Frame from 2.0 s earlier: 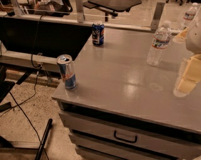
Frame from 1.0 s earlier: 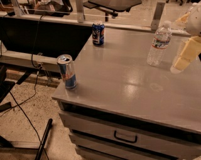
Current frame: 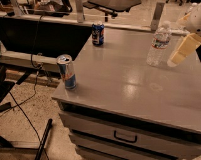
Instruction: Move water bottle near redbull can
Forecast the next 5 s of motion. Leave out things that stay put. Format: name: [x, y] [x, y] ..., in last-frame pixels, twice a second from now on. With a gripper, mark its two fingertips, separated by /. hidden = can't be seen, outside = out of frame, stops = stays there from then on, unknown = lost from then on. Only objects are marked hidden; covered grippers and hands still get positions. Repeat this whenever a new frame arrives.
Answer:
clear plastic water bottle: [159, 45] [159, 45] [159, 45] [159, 45] [159, 45] [159, 45] [158, 45] [155, 45] [148, 45] [142, 45] [128, 50]
robot gripper: [170, 64]/[176, 24] [167, 59]/[179, 26] [164, 57]/[180, 30] [157, 53]/[171, 30] [151, 50]/[163, 29] [149, 48]/[160, 31] [148, 45]/[155, 35] [145, 44]/[151, 36] [139, 44]/[144, 36] [132, 45]/[137, 36] [119, 50]/[122, 38]

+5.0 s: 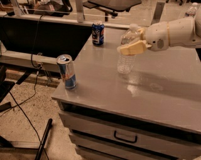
clear plastic water bottle: [128, 50] [119, 60] [115, 63] [114, 61] [112, 55] [106, 50] [99, 55] [93, 60] [89, 61] [86, 62] [85, 63]
robot gripper: [119, 50]/[122, 38] [109, 61]/[111, 49] [105, 63]/[107, 52] [104, 61]/[106, 50] [102, 55]/[104, 44] [96, 50]/[98, 39] [89, 55]/[91, 44] [83, 60]/[85, 49] [79, 61]/[80, 51] [76, 63]/[77, 52] [75, 65]/[76, 53]

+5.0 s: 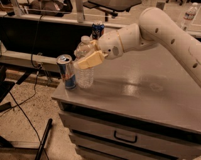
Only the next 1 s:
robot gripper: [75, 65]/[76, 53] [77, 70]/[76, 50] [83, 74]/[80, 45]

